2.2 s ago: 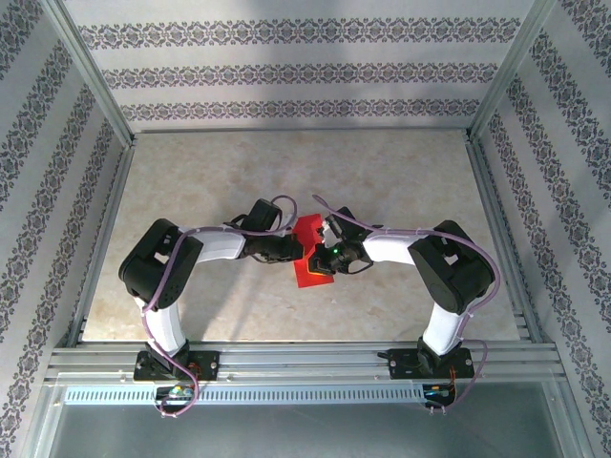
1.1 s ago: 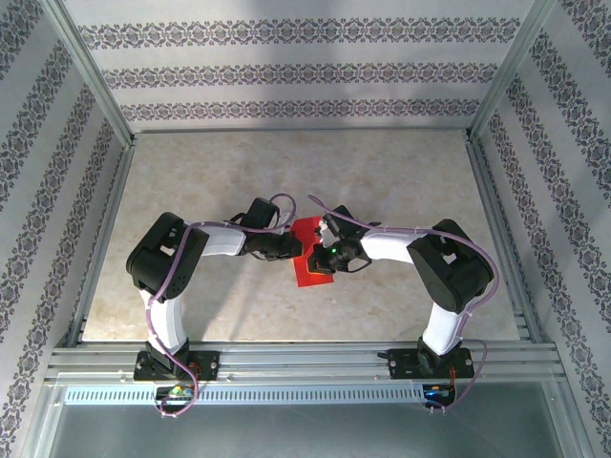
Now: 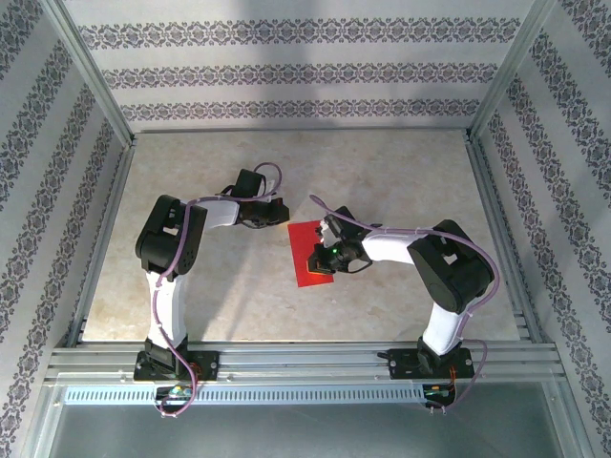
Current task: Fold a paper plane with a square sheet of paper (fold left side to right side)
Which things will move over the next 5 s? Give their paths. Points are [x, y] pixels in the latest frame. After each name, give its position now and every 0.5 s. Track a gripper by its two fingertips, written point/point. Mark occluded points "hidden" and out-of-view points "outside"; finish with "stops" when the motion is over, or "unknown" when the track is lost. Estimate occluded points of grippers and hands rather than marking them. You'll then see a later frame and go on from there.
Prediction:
red paper sheet: [310, 253] [311, 243] [311, 237] stops
robot's left gripper: [288, 218]/[289, 217] [274, 210]/[274, 210] [288, 233]/[288, 233] [298, 234]/[299, 234] stops
robot's right gripper: [310, 271]/[310, 271] [310, 261]/[310, 261] [309, 253]/[309, 253] [309, 253]/[309, 253] [307, 248]/[312, 249] [325, 253]/[335, 257] [322, 261]/[332, 266] [321, 258]/[330, 263] [320, 251]/[328, 256] [319, 239]/[325, 244] [322, 235]/[327, 239]

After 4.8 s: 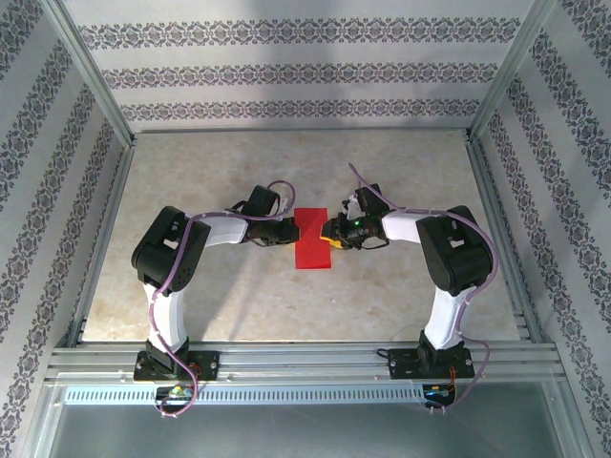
robot's left gripper: [299, 238]/[299, 238] [299, 238]/[299, 238] [291, 229]/[297, 229] [299, 251]/[317, 264] [317, 251]/[335, 273] [318, 251]/[326, 262] [320, 259]/[320, 260] [322, 261]/[322, 261] [319, 253]/[320, 253] stops
robot's right gripper: [321, 236]/[327, 241] [323, 236]/[325, 238] [324, 237]/[324, 237] [324, 235]/[324, 235] [322, 236]/[322, 236] [321, 236]/[322, 237] [321, 235]/[324, 237] [335, 212]/[342, 219] [353, 233]/[353, 234] [329, 266]/[330, 266] [329, 269]/[330, 269]

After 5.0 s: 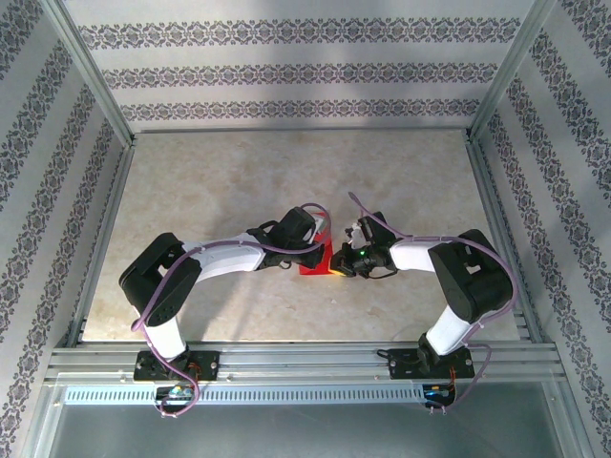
robot's left gripper: [320, 254]/[320, 255] [312, 254]/[313, 254] [307, 250]/[308, 250] stops
robot's right gripper: [329, 269]/[329, 269] [330, 269]/[330, 269] [330, 269]/[330, 269] [330, 269]/[330, 269] [330, 269]/[330, 269] [330, 269]/[330, 269] [330, 269]/[330, 269] [330, 269]/[330, 269] [324, 253]/[324, 253] [313, 247]/[314, 248] [315, 250]/[315, 250]

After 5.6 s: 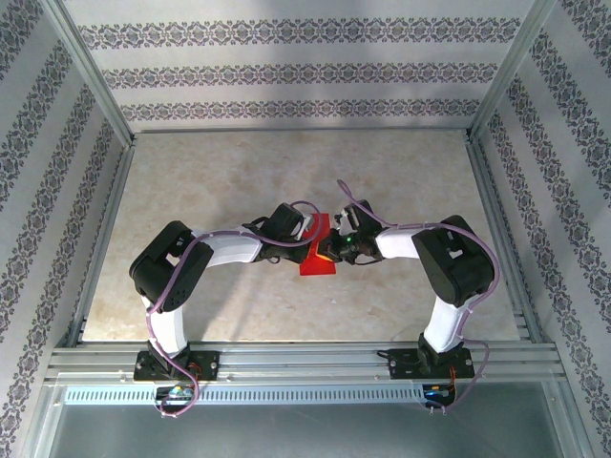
robot's left gripper: [305, 251]/[305, 251] [303, 250]/[308, 252] [293, 229]/[301, 232] [294, 256]/[295, 256] [304, 261]/[304, 261] [309, 263]/[309, 263] stops

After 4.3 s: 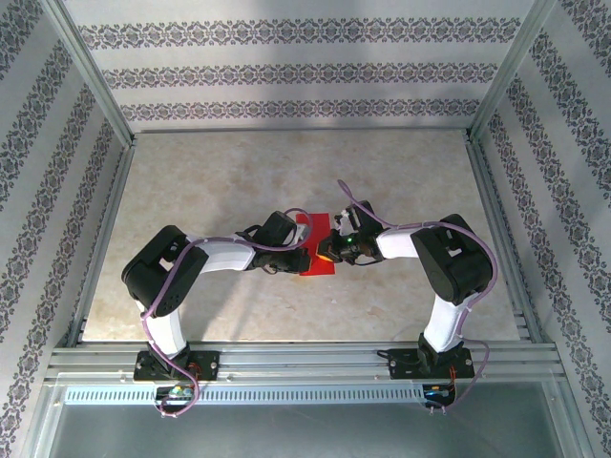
robot's left gripper: [309, 266]/[309, 267] [309, 267]/[309, 267] [309, 267]/[309, 267] [309, 266]/[309, 266] [309, 266]/[310, 266] [309, 266]/[310, 266] [309, 266]/[310, 266] [309, 266]/[310, 266] [318, 258]/[319, 258] stops
robot's right gripper: [317, 254]/[317, 254] [317, 252]/[317, 252] [313, 252]/[313, 253] [315, 252]/[315, 252] [326, 244]/[326, 244] [337, 235]/[337, 236] [338, 227]/[338, 228] [321, 245]/[321, 245] stops

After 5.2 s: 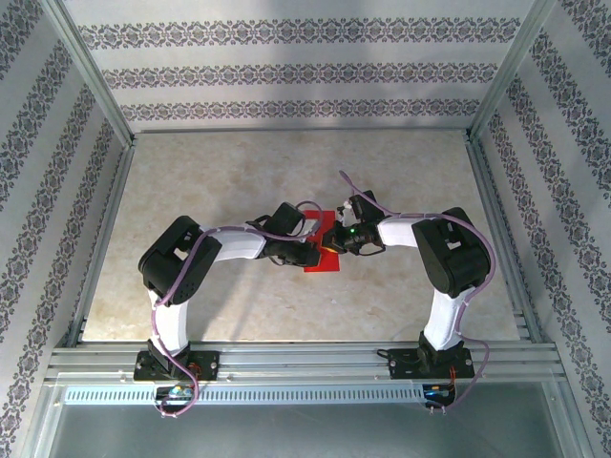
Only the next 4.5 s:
robot's left gripper: [318, 263]/[318, 263] [313, 269]/[313, 269] [310, 272]/[310, 272] [298, 261]/[300, 261] [292, 246]/[303, 246] [302, 241]/[311, 241] [307, 239]/[307, 239] [299, 234]/[299, 234] [298, 235]/[299, 235] [296, 239]/[299, 239]
robot's right gripper: [322, 246]/[322, 246] [323, 246]/[323, 246] [323, 246]/[323, 246] [322, 242]/[325, 244] [342, 221]/[356, 229] [346, 239]/[362, 248] [337, 243]/[348, 250] [322, 238]/[332, 245] [314, 230]/[321, 234] [317, 234]/[319, 235]

